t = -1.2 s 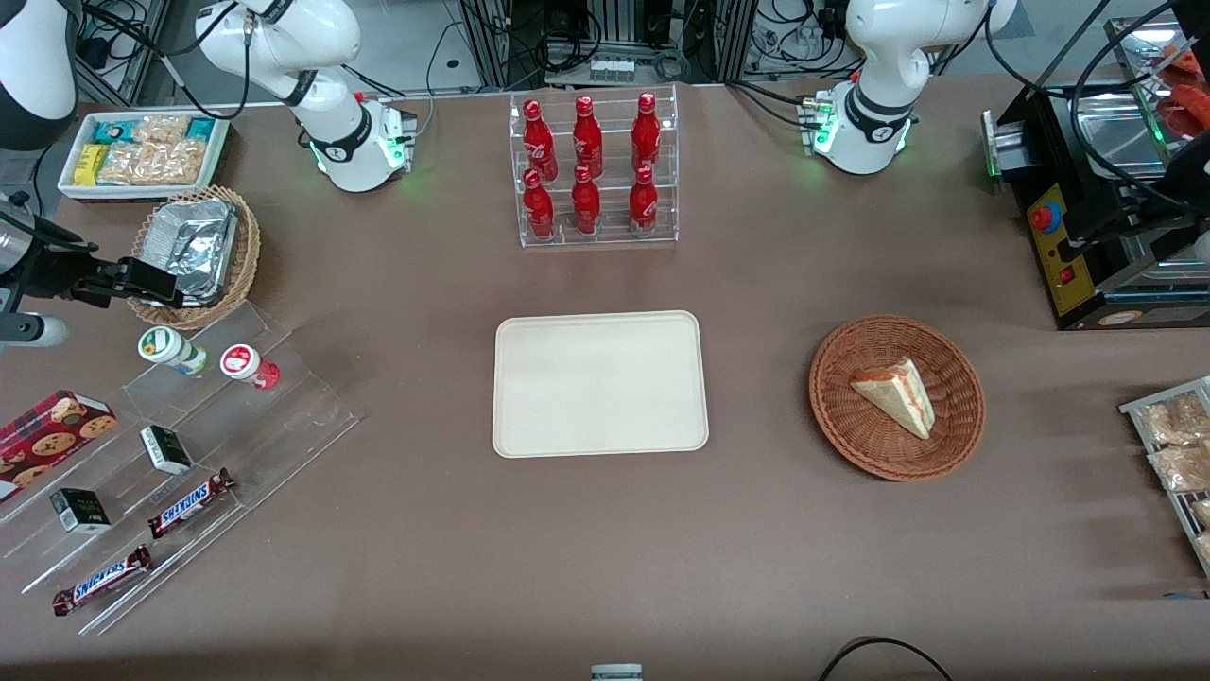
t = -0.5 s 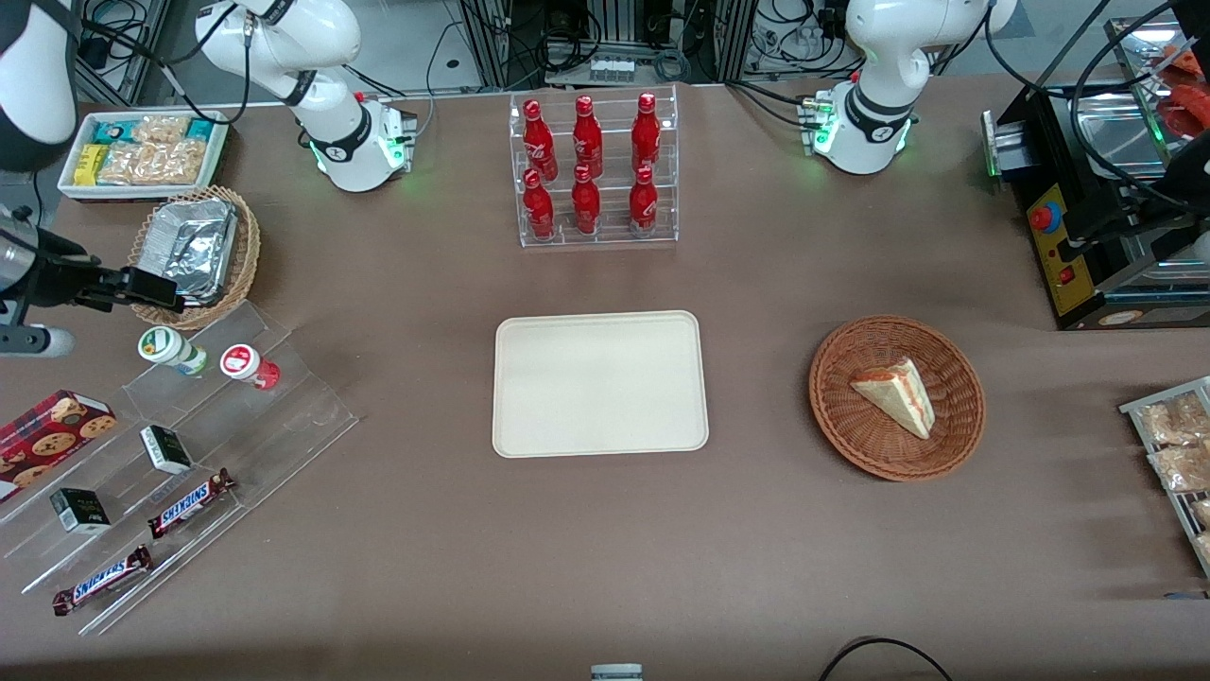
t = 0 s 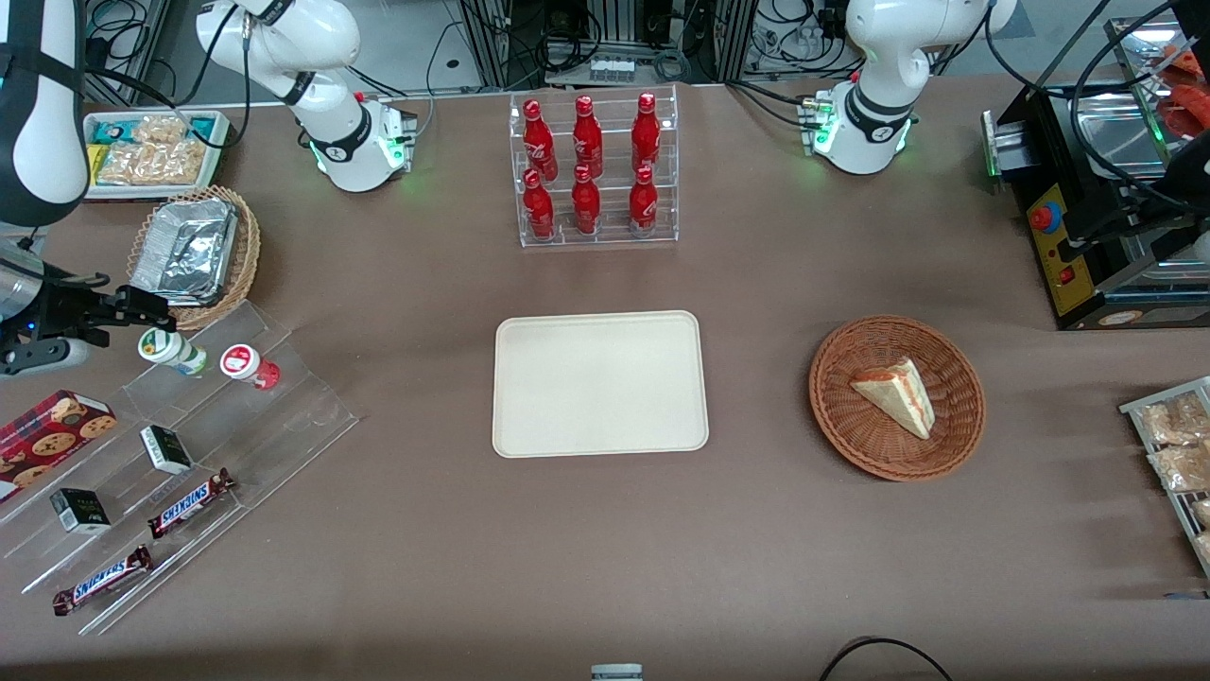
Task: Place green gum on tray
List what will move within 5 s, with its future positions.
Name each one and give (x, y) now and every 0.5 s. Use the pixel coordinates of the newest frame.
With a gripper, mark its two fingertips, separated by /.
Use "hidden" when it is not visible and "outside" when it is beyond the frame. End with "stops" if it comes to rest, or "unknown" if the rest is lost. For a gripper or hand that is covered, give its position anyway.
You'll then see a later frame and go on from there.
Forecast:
white gum bottle with green label: (172, 350) (172, 350) (172, 350) (172, 350) (172, 350) (158, 345) (185, 339) (290, 335) hidden hidden hidden
gripper: (111, 340)/(173, 327) (110, 351)/(169, 324) (119, 356)/(174, 325) (132, 356)/(185, 325) (145, 357)/(188, 332) (140, 355)/(173, 335) (144, 343)/(180, 322) (260, 334)/(297, 319) (407, 344)/(444, 337) (519, 349)/(553, 349) (571, 356)/(604, 356)

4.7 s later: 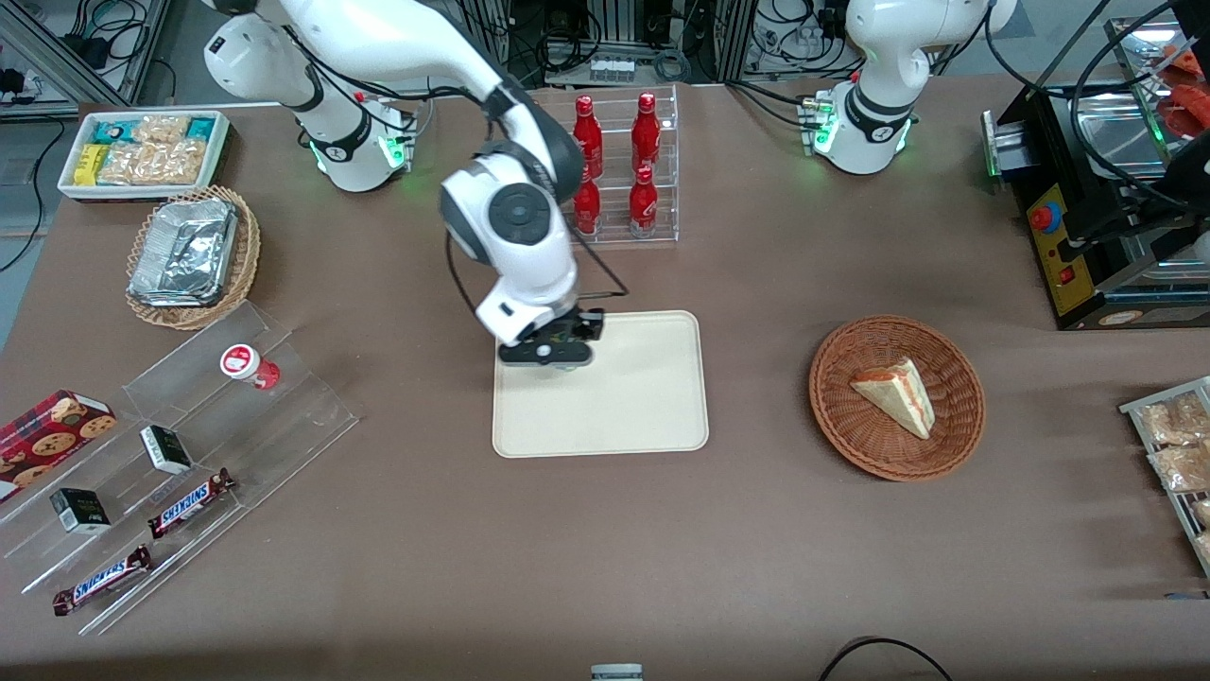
gripper: (546, 345)/(580, 345) (573, 361)/(605, 360) (583, 361)/(614, 361) (577, 361)/(622, 360) (532, 365)/(586, 365) (376, 328)/(435, 325) (233, 317)/(296, 318) (126, 325)/(187, 334) (101, 333)/(164, 338) (118, 322)/(185, 321) (119, 305)/(186, 304)

